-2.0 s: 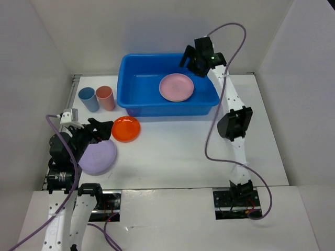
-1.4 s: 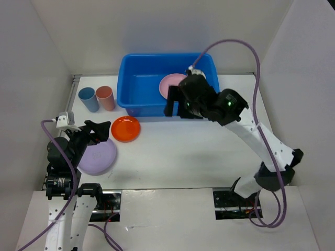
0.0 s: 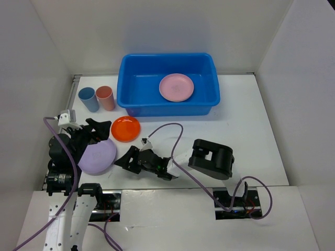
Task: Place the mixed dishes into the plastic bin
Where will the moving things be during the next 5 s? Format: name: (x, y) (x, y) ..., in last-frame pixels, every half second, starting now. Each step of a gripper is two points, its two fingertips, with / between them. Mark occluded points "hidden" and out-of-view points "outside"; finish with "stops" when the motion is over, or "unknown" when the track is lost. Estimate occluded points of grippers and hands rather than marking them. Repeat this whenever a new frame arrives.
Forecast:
purple plate: (97, 156) (97, 156) (97, 156) (97, 154) (115, 135) (167, 72) (178, 71) (176, 85) stops
robot's left gripper: (93, 124)/(109, 121) (94, 124)/(110, 121) (94, 124)/(110, 121) (92, 124)/(109, 121) (81, 127)/(98, 123) (78, 128)/(95, 123) (78, 128)/(95, 123) (79, 128)/(96, 122) (91, 124)/(102, 121) (118, 131)/(122, 128) (112, 135)/(112, 134)
robot's right gripper: (115, 162)/(123, 166) (110, 157)/(116, 160) (111, 157)/(114, 159) (112, 157)/(112, 157) (130, 143)/(130, 143) (184, 82)/(184, 82) (191, 87)/(191, 87) (192, 90)/(197, 93) (189, 59)/(202, 68) (186, 68)/(200, 75) (192, 88)/(203, 94)

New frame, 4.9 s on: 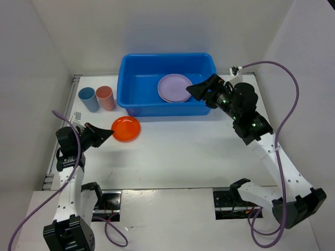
orange plate: (126, 129) (126, 129) (126, 129) (126, 129) (127, 128) (133, 126) (149, 105) (167, 84) (174, 77) (176, 85) (178, 89)
robot's left gripper: (113, 131)/(113, 131) (110, 144)/(113, 135) (110, 143)/(113, 135) (112, 138)/(115, 130) (116, 132)/(117, 132) (121, 133)/(121, 133) (135, 110)/(135, 110) (154, 82)/(154, 82) (161, 79)/(161, 79) (166, 82)/(166, 82) (165, 89)/(168, 87)
robot's right gripper: (188, 87)/(199, 93) (197, 90)/(207, 96) (198, 90)/(209, 95) (198, 90)/(209, 95) (200, 90)/(210, 95) (200, 90)/(210, 95) (200, 89)/(211, 95) (202, 90)/(212, 95) (210, 89)/(220, 94) (214, 88)/(225, 94) (214, 89)/(225, 94)

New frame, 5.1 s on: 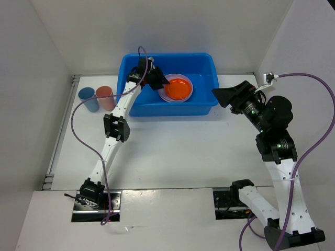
blue cup: (89, 99) (89, 99) (89, 99) (89, 99) (89, 99) (89, 99) (88, 99) (85, 98) (84, 93) (114, 66) (147, 86)
robot's left gripper: (163, 86)/(169, 83) (137, 55)/(150, 50) (88, 63)/(100, 59) (73, 95)/(85, 87) (74, 106)/(83, 98) (74, 101)/(83, 94) (75, 99)/(75, 99) (76, 101)/(76, 101) (68, 92)/(68, 92) (101, 59)/(101, 59) (139, 86)/(139, 86)
robot's right gripper: (214, 89)/(225, 94) (215, 92)/(225, 96) (211, 96)/(222, 98) (209, 98)/(218, 99) (207, 98)/(216, 98) (206, 98)/(215, 99) (205, 97)/(214, 99) stops

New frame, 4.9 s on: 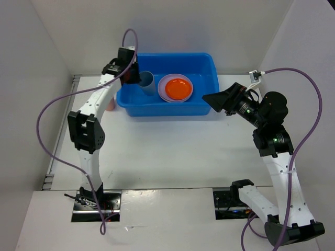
blue cup: (147, 83) (147, 92) stops
salmon pink cup: (105, 98) (105, 98) (105, 98) (105, 98) (105, 98) (105, 98) (105, 98) (104, 97) (92, 71) (138, 56) (142, 70)
robot's left gripper: (137, 80)/(137, 80) (138, 92)/(139, 92) (134, 87)/(144, 86) (89, 55)/(101, 51) (76, 93)/(87, 88) (81, 94)/(92, 89) (89, 95)/(100, 91) (98, 100)/(98, 100) (83, 74)/(83, 74) (130, 56)/(130, 56) (136, 73)/(136, 73)

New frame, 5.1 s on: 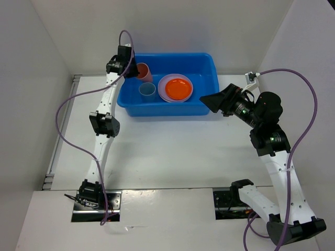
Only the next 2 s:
robot's left gripper: (136, 74)/(136, 74) (135, 78)/(138, 77) (129, 73)/(143, 70) (111, 54)/(130, 49) (81, 119)/(94, 118)
robot's right gripper: (201, 97)/(211, 100) (200, 97)/(210, 100) (199, 97)/(210, 100) (202, 100)/(213, 104) (198, 117)/(208, 121)

